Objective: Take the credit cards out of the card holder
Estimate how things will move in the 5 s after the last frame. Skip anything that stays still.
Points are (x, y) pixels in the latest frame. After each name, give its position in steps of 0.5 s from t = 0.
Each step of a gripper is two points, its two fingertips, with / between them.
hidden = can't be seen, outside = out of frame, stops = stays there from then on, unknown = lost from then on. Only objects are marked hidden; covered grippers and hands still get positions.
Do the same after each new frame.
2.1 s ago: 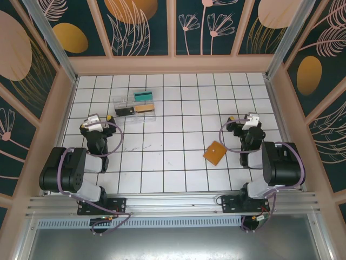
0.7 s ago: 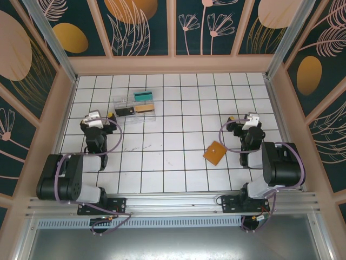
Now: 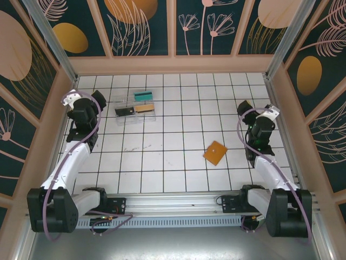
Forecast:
orange card holder: (215, 153) (215, 153) (215, 153) (212, 152) (193, 150) stops
robot's left gripper: (76, 104)/(93, 92) (105, 116)/(119, 106) (134, 129)/(150, 124) (138, 127)/(154, 123) (164, 130)/(178, 128) (182, 140)/(191, 140) (188, 145)/(193, 147) (187, 146)/(194, 148) (190, 147)/(191, 148) (193, 147)/(193, 147) (190, 142)/(197, 144)
robot's right gripper: (247, 101)/(263, 110) (214, 110)/(230, 116) (211, 144)/(225, 153) (205, 145)/(220, 152) (195, 134)/(208, 138) (206, 144)/(213, 146) (208, 144)/(216, 147) (208, 145)/(216, 148) (207, 145)/(216, 148) (202, 149)/(210, 152) (201, 147)/(209, 150)

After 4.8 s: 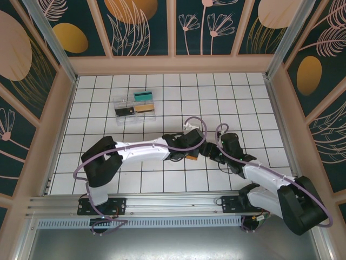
orange card holder: (191, 149) (191, 149) (191, 149) (192, 149) (192, 149) (192, 148) (188, 146) (181, 143) (181, 145) (178, 145) (176, 145)
robot's left gripper: (192, 142)/(197, 144) (185, 144)/(193, 146) (184, 144)/(193, 147) (189, 143)/(189, 144) (190, 145)/(190, 145) (190, 146)/(190, 146) (179, 141)/(179, 141) (183, 131)/(184, 131) (166, 136)/(166, 136) (155, 140)/(155, 140) (154, 141)/(154, 141)
robot's right gripper: (199, 147)/(207, 149) (203, 145)/(211, 148) (206, 144)/(214, 148) (205, 147)/(213, 150) (201, 147)/(201, 147) (195, 147)/(195, 147) (194, 145)/(194, 145) (194, 131)/(201, 133) (191, 146)/(196, 147) (185, 146)/(188, 148) (185, 147)/(185, 147)

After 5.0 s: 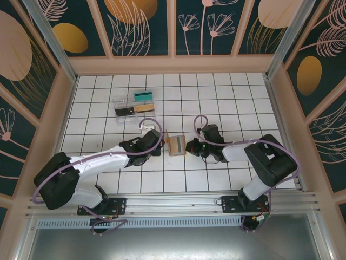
orange card holder: (176, 145) (176, 145) (176, 145) (177, 144) (179, 145) (180, 146) stops
robot's left gripper: (154, 141)/(154, 141) (158, 143)/(158, 143) (156, 147)/(158, 147) (156, 143)/(166, 143) (165, 145)/(173, 144) (166, 146)/(174, 146) (169, 146)/(177, 146) (167, 142)/(175, 142) (166, 145)/(174, 145) (170, 146)/(182, 147) (167, 145)/(179, 145)
robot's right gripper: (185, 147)/(185, 147) (187, 137)/(187, 137) (178, 141)/(178, 141) (191, 143)/(192, 143) (194, 148)/(194, 148) stops

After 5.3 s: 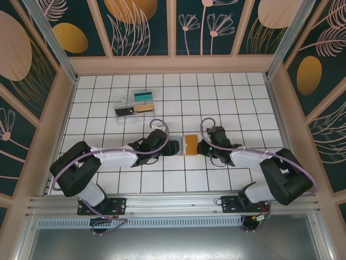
robot's left gripper: (165, 143)/(178, 143) (167, 144)/(179, 144) (168, 144)/(179, 144) (167, 142)/(179, 142) (168, 143)/(180, 143) (172, 144)/(184, 144) (174, 143)/(187, 144) (173, 141)/(185, 141) (170, 138)/(170, 138) (168, 141)/(169, 141) (170, 142)/(170, 142)
robot's right gripper: (198, 146)/(198, 146) (197, 148)/(197, 148) (197, 148)/(197, 148) (196, 147)/(197, 147) (196, 147)/(197, 147) (196, 147)/(197, 147) (196, 147)/(197, 147) (196, 141)/(199, 142) (185, 138)/(187, 139) (182, 143)/(184, 143) (181, 144)/(182, 145)

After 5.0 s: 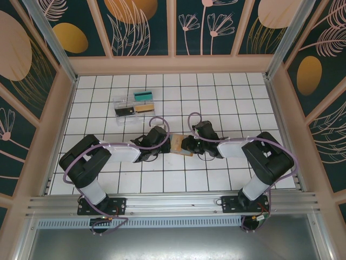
orange card holder: (179, 145) (179, 144) (182, 145) (191, 145) (191, 146) (192, 146) (181, 142) (178, 140) stops
gold credit card: (177, 143) (176, 143) (187, 145) (195, 146) (194, 146) (193, 146) (182, 141) (178, 140) (176, 139) stops
robot's left gripper: (170, 142)/(170, 142) (170, 142)/(170, 142) (170, 141)/(170, 141) (169, 143)/(169, 143) (172, 136)/(177, 136) (179, 131)/(185, 131) (170, 132)/(175, 132) (168, 135)/(171, 135) (166, 135)/(169, 135) (162, 129)/(165, 129) (162, 133)/(164, 133)
robot's right gripper: (181, 144)/(182, 145) (179, 143)/(180, 144) (192, 145)/(192, 145) (199, 146)/(199, 146) (200, 145)/(205, 147) (206, 150)/(207, 151) (194, 140)/(195, 140) (193, 131)/(196, 132) (183, 136)/(186, 136) (177, 139)/(179, 139) (176, 137)/(179, 137)

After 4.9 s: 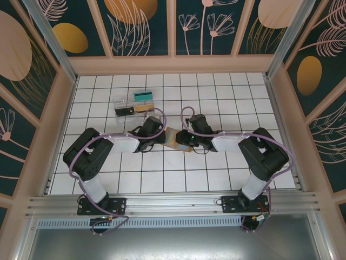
robot's left gripper: (162, 132)/(164, 132) (158, 138)/(159, 138) (165, 134)/(166, 133) (165, 137)/(166, 137) (166, 136)/(166, 136) (166, 135)/(166, 135) (166, 135)/(166, 135) (166, 135)/(166, 135) stops
robot's right gripper: (176, 137)/(178, 137) (180, 137)/(182, 137) (179, 137)/(181, 137) (177, 138)/(179, 139) (176, 138)/(178, 138) (179, 138)/(179, 138) (184, 138)/(184, 138) (184, 138)/(184, 138) (178, 137)/(178, 137) stops

